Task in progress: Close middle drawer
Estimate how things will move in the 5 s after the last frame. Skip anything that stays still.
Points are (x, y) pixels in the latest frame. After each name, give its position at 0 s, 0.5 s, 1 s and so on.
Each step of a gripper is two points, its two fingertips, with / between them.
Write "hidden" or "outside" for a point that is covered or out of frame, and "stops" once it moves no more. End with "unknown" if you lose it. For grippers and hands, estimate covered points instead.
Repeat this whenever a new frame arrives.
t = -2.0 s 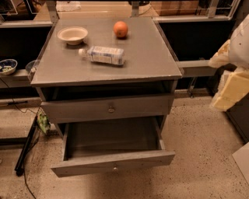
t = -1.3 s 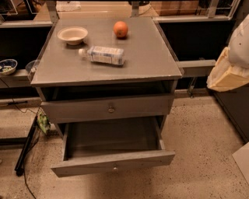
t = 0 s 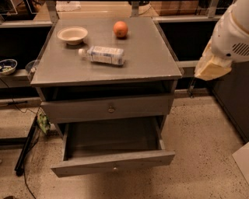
robot gripper: (197, 77)/(196, 72) (184, 88)/(182, 85) (177, 104)/(175, 101) (176, 106)/(175, 103) (175, 116)/(174, 113) (175, 129)/(174, 126) (172, 145)/(172, 142) (169, 151)/(169, 148) (162, 161)/(161, 158) (154, 170)/(152, 168) (150, 177)/(149, 174)

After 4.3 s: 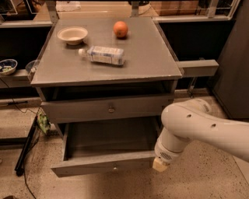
robot gripper: (155, 168)/(154, 166) (151, 175)/(150, 172) (148, 181)/(146, 178) (144, 183)/(143, 180) (140, 176)/(139, 174) (140, 177)/(139, 174) (138, 170)/(137, 168) (137, 165)/(136, 163) (137, 164)/(136, 162) (136, 162)/(135, 160) (136, 160)/(135, 158)

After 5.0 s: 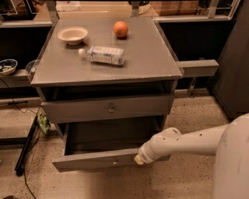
robot gripper: (136, 160)/(135, 158) (133, 165)/(131, 163) (129, 170)/(127, 168) (127, 173)/(125, 171) (131, 168)/(129, 166) (135, 163)/(133, 160) (137, 161)/(135, 159) (137, 157)/(135, 155) (137, 152)/(135, 150) stops

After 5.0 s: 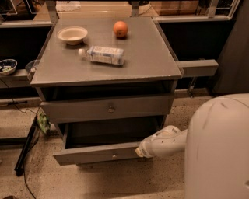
robot gripper: (137, 152)/(135, 150) (134, 155)/(133, 153) (132, 158)/(130, 156) (131, 159)/(130, 156) (135, 154)/(133, 152) (137, 152)/(136, 150) (138, 153)/(137, 151) (139, 155)/(138, 153) (138, 154)/(137, 152) (136, 151)/(135, 149) (135, 151)/(135, 149)

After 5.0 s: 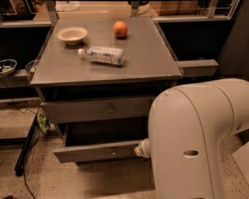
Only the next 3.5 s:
gray wooden drawer: (112, 138) (112, 137) (112, 137) (112, 136) (112, 134) (112, 132) (112, 131) (112, 129)
robot gripper: (135, 151)/(135, 149) (135, 151)/(135, 149) (135, 150)/(134, 148) (135, 148)/(134, 146) (134, 145)/(133, 143) (133, 141)/(132, 139) (132, 140)/(131, 138) (130, 136)/(129, 134)

